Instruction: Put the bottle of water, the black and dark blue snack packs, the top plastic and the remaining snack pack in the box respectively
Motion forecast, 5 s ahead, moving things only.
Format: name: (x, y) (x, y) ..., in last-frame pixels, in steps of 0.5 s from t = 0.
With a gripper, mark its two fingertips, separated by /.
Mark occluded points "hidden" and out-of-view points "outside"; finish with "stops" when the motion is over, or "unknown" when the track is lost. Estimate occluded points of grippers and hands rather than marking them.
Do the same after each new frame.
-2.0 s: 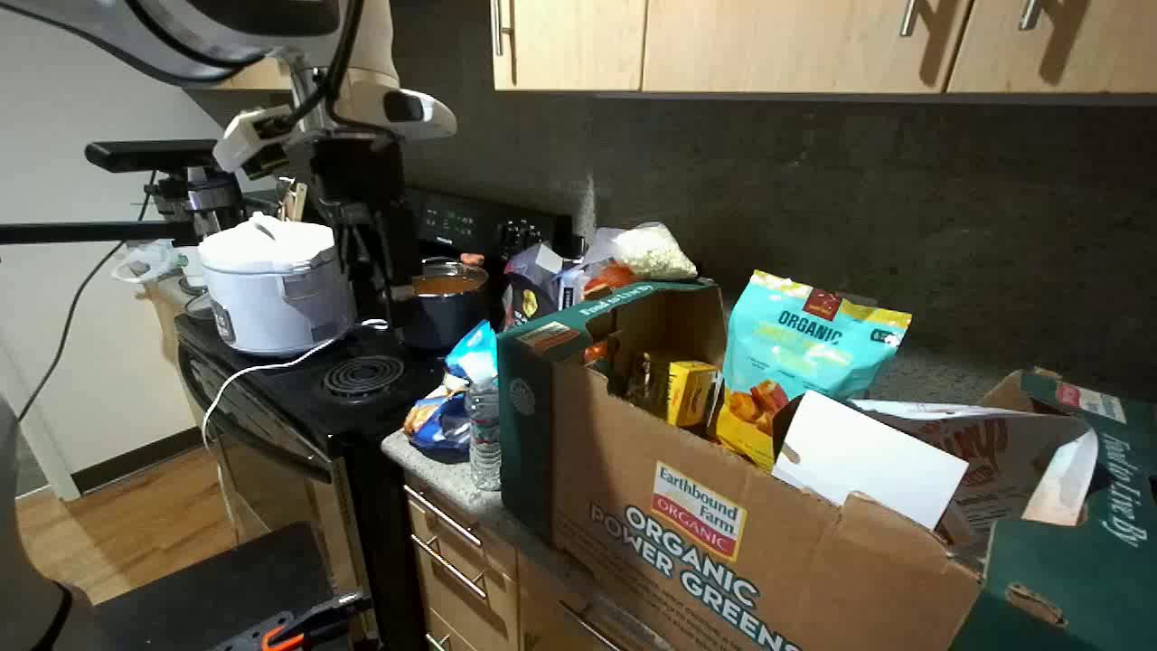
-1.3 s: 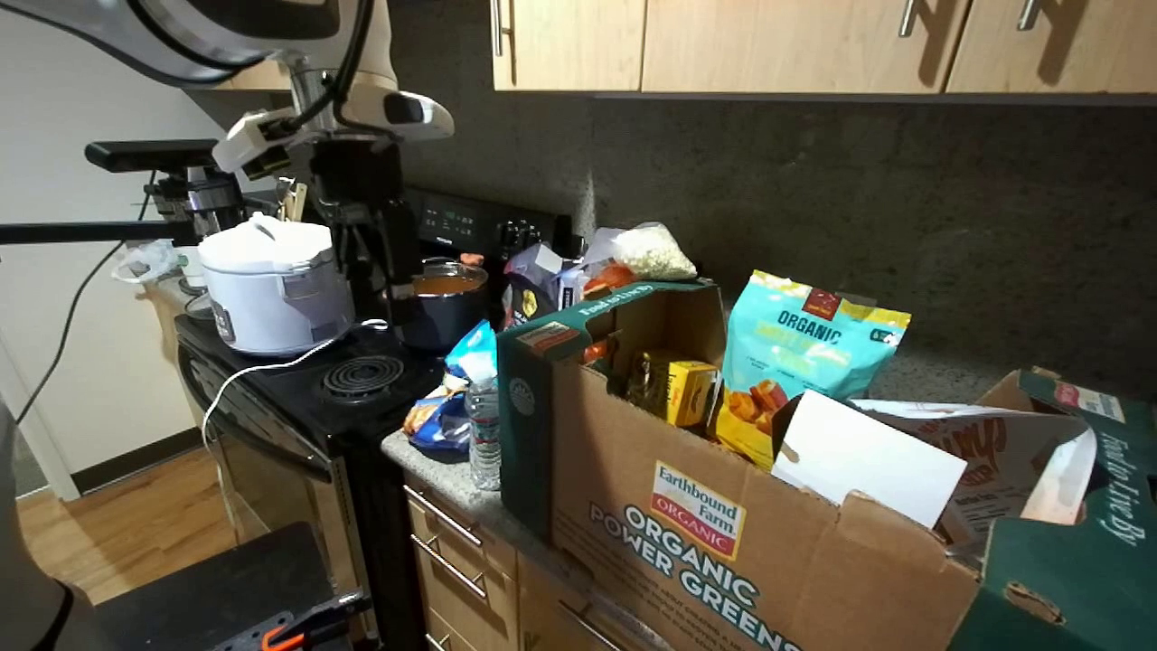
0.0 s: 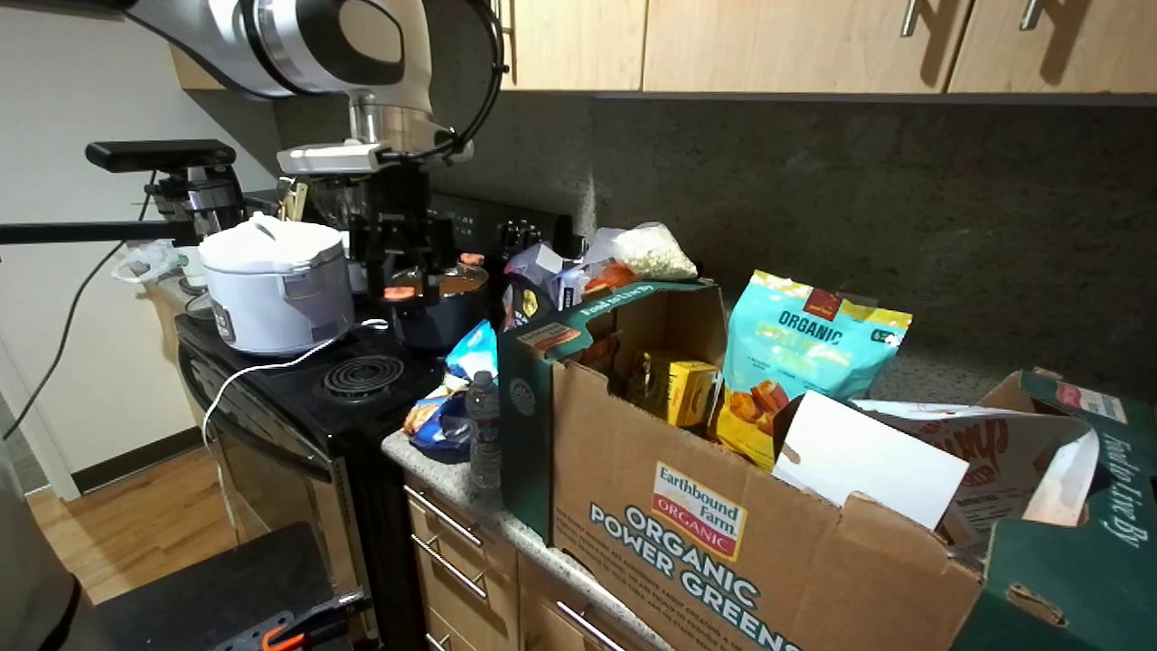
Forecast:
clear water bottle: (485, 432) (485, 432) (485, 432) (485, 432) (485, 432) (485, 432) (488, 431) (485, 432) (485, 432) (475, 432) (468, 382)
gripper: (432, 304)/(380, 297) (448, 328)/(395, 318) (467, 351)/(416, 341) (484, 366)/(433, 363) (492, 375)/(443, 373) (502, 372)/(458, 370) (509, 370)/(462, 367) (500, 384)/(477, 382) (497, 383)/(479, 382) (485, 376)/(466, 375) (479, 323)/(459, 324)

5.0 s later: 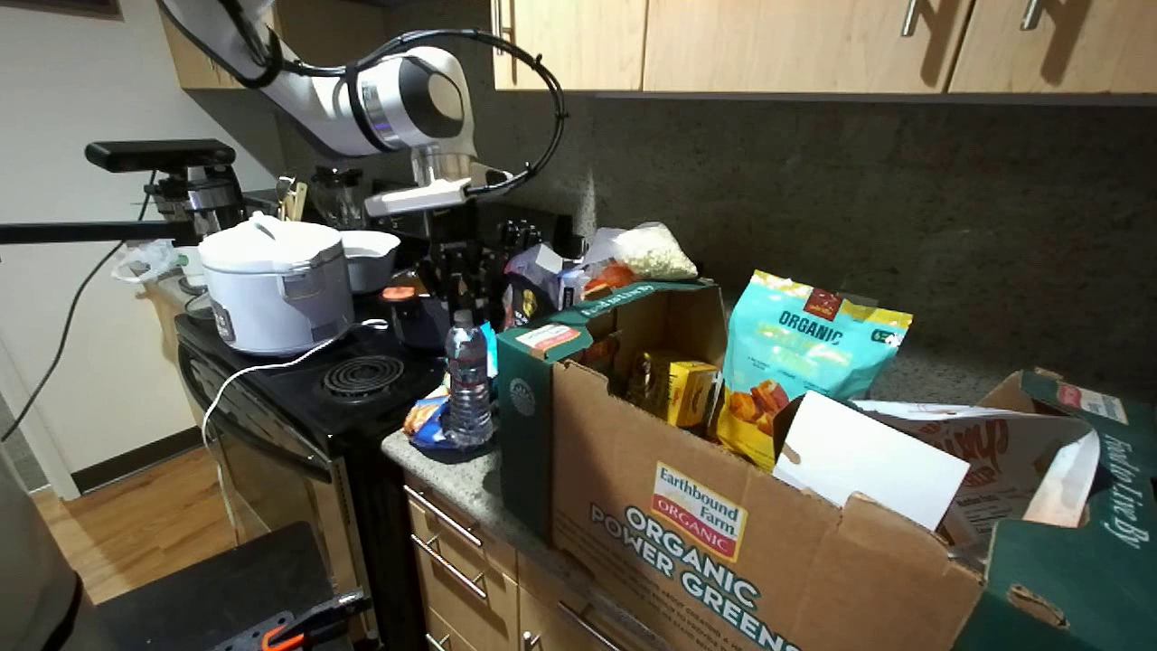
clear water bottle: (468, 382) (470, 319) (482, 255) (515, 220) (556, 218) (580, 230) (604, 242) (632, 270) (664, 331) (665, 382) (667, 425)
gripper: (479, 323)/(459, 324) (476, 257)/(456, 261) (477, 186)/(456, 193) (506, 143)/(485, 153) (537, 138)/(518, 150) (537, 144)/(518, 155) (571, 158)/(554, 168) (626, 184)/(612, 193) (676, 250)/(662, 252) (687, 318)/(676, 311) (688, 354)/(680, 340)

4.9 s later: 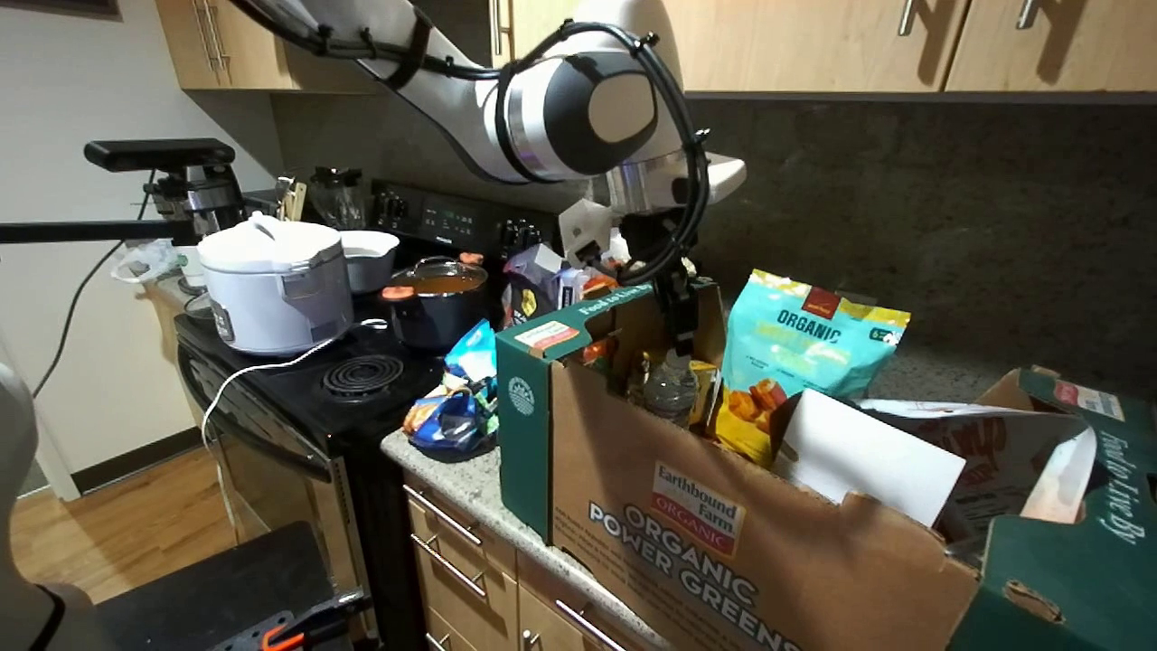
clear water bottle: (667, 425) (671, 428) (707, 443) hidden hidden hidden hidden hidden hidden hidden hidden
gripper: (686, 353)/(678, 340) (685, 351)/(677, 338) (657, 312)/(647, 302) (590, 273)/(578, 267) (512, 271)/(498, 265) (467, 281)/(453, 276) (457, 310)/(426, 298) (482, 337)/(432, 320) (504, 347)/(453, 332) (498, 358)/(449, 343) (481, 375)/(433, 361)

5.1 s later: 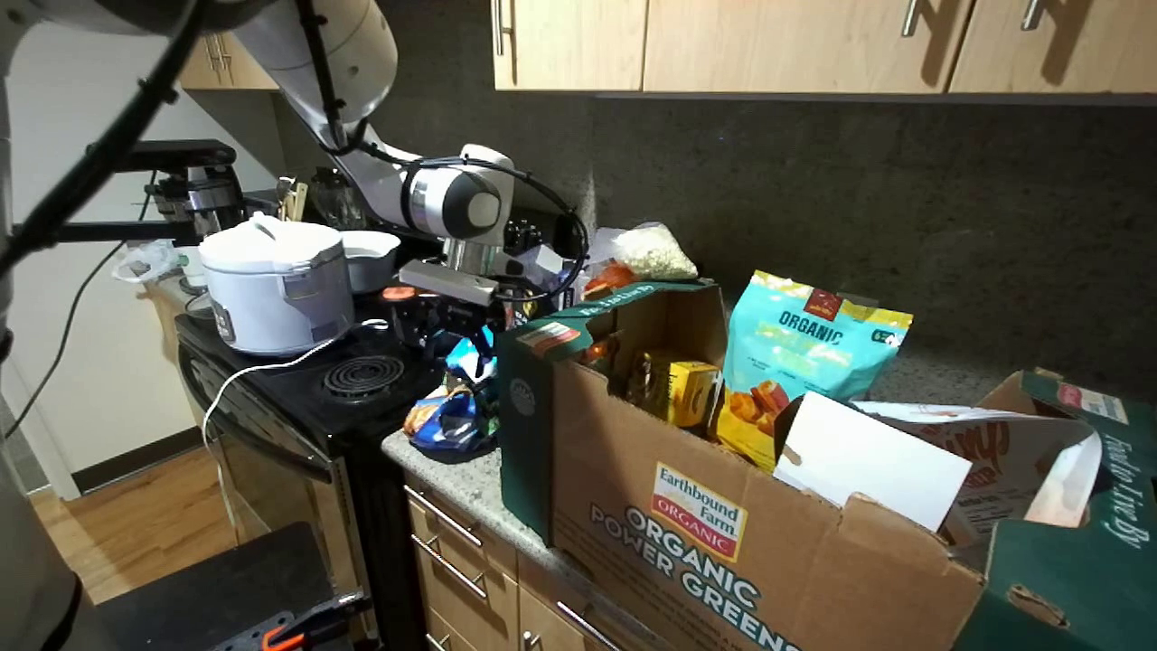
dark blue snack pack: (454, 420) (454, 420) (454, 420) (454, 419) (453, 417) (447, 404) (435, 356) (442, 305) (467, 260) (492, 216) (522, 189)
gripper: (478, 374)/(430, 360) (463, 376)/(416, 364) (471, 388)/(425, 379) (473, 397)/(435, 392) (460, 398)/(448, 397) (441, 379)/(440, 379) (425, 329)/(424, 329) (431, 265)/(430, 265) (447, 218)/(446, 218) (475, 176)/(474, 176) (506, 152)/(505, 152)

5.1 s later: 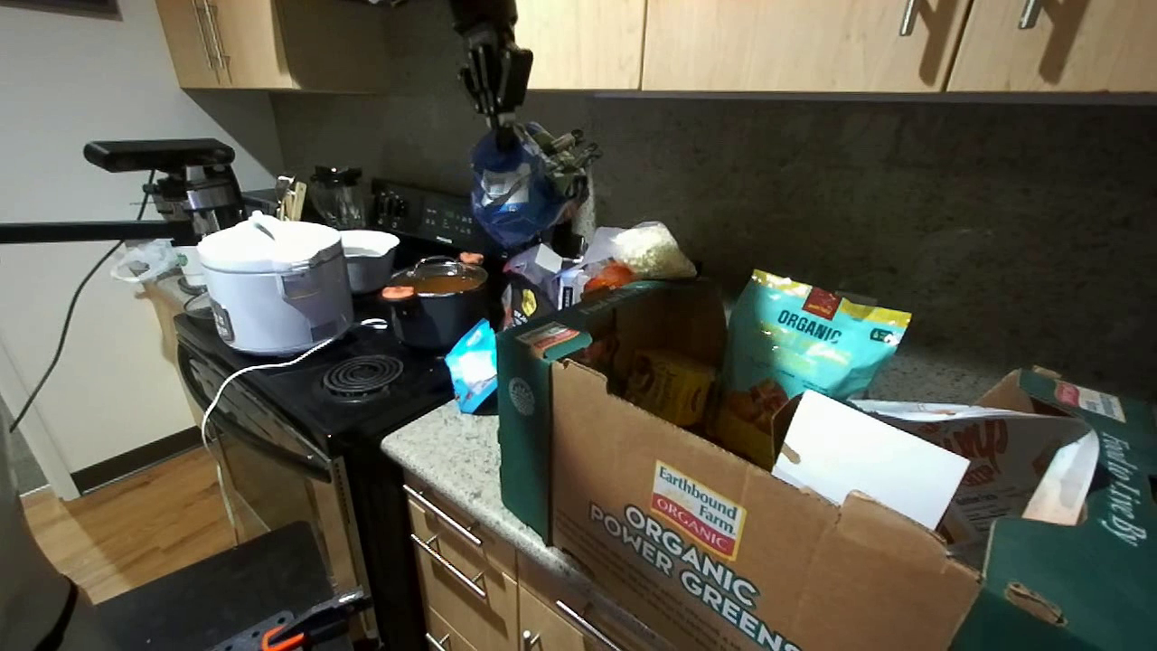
dark blue snack pack: (526, 186) (526, 186) (526, 188) (546, 185) (592, 174) (657, 181) (705, 235) (701, 304) (683, 358) (691, 391) (710, 415)
gripper: (509, 150)/(508, 150) (508, 151)/(507, 151) (508, 152)/(507, 153) (525, 151)/(524, 151) (567, 135)/(567, 135) (637, 145)/(636, 145) (687, 207)/(687, 207) (683, 277)/(682, 277) (667, 330)/(667, 329) (656, 356)/(655, 355) (653, 363)/(649, 353)

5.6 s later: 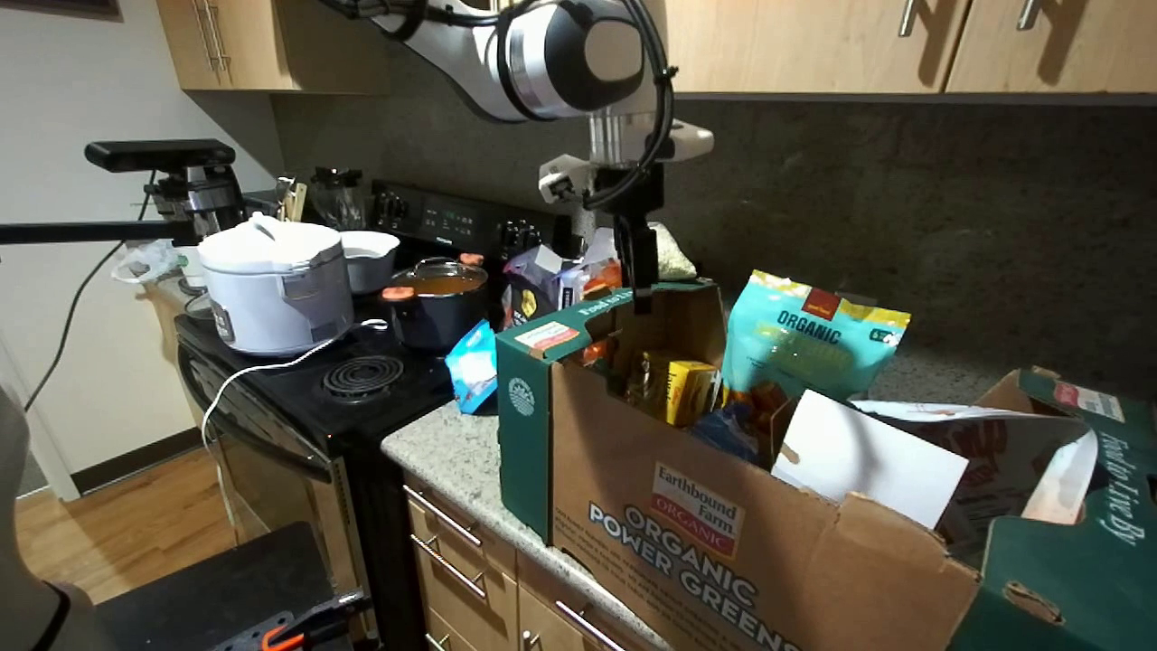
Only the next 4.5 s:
gripper: (644, 312)/(630, 286) (612, 242)/(591, 222) (555, 225)/(529, 205) (518, 229)/(478, 216) (515, 241)/(463, 231) (531, 252)/(477, 245) (545, 278)/(494, 271) (554, 292)/(504, 284) (560, 304)/(511, 295) (559, 311)/(515, 302)

